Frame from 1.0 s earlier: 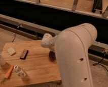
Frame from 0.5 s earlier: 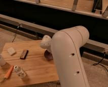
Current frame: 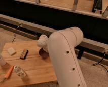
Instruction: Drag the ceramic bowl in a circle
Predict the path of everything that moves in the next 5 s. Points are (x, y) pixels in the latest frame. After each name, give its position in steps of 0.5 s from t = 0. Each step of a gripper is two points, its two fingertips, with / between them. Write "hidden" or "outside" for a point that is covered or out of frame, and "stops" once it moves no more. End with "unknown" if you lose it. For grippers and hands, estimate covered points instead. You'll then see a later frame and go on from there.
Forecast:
purple ceramic bowl: (44, 53) (39, 53) (34, 59) (31, 66) (37, 74) (44, 77) (53, 71) (58, 64) (57, 56) (54, 54) (51, 53)
robot's right gripper: (50, 52)/(50, 52) (44, 52)/(45, 52) (37, 56)/(38, 56) (37, 63)/(38, 62) (43, 71)/(43, 70) (49, 72)/(50, 72) (60, 68)/(61, 68) (64, 61)/(65, 61) (62, 52)/(62, 52) (59, 51)/(60, 51) (56, 50)/(57, 50)

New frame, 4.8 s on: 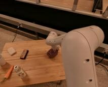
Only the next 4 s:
purple ceramic bowl: (52, 53) (49, 52) (42, 52) (37, 54) (33, 58) (30, 64) (30, 68) (31, 69) (31, 70)
small white labelled bottle: (20, 72) (20, 72) (20, 72) (20, 72) (20, 72) (20, 72) (18, 74) stops
robot's right gripper: (57, 50)/(58, 50) (54, 50)/(54, 50) (47, 52)/(48, 51) (41, 53)/(42, 53) (39, 55)/(39, 55) (35, 62)/(36, 62) (35, 66)/(38, 64) (33, 69)/(41, 62) (32, 70)/(41, 62)

